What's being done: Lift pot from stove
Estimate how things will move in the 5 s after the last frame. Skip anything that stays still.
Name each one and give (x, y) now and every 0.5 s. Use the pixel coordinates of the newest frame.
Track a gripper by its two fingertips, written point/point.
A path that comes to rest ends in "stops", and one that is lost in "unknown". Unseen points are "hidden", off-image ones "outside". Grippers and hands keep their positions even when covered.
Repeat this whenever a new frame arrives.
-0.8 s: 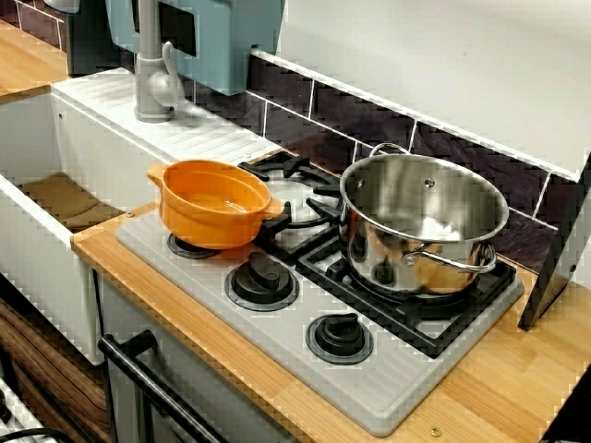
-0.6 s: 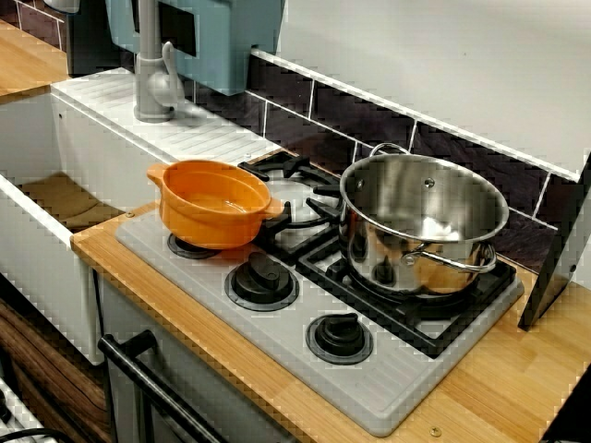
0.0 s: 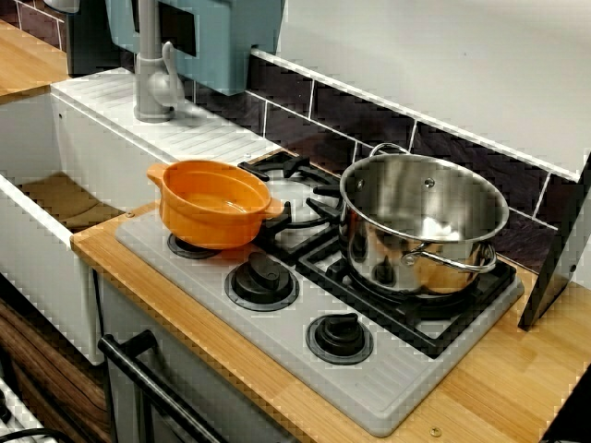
black robot gripper: outside outside outside (244, 9)/(235, 2) (219, 61)/(214, 42) (219, 94)/(215, 76) (220, 116)/(216, 97) (222, 118)/(218, 100) (217, 149)/(213, 130) (211, 187)/(207, 168) (202, 190)/(201, 174)

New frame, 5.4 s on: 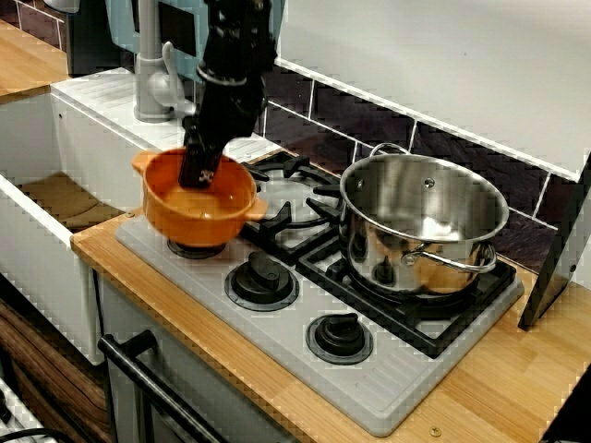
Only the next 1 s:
orange pot: (199, 197) (198, 141) (209, 91)
black robot gripper: (195, 186)/(197, 172) (192, 137)/(194, 124) (204, 90)/(205, 78)

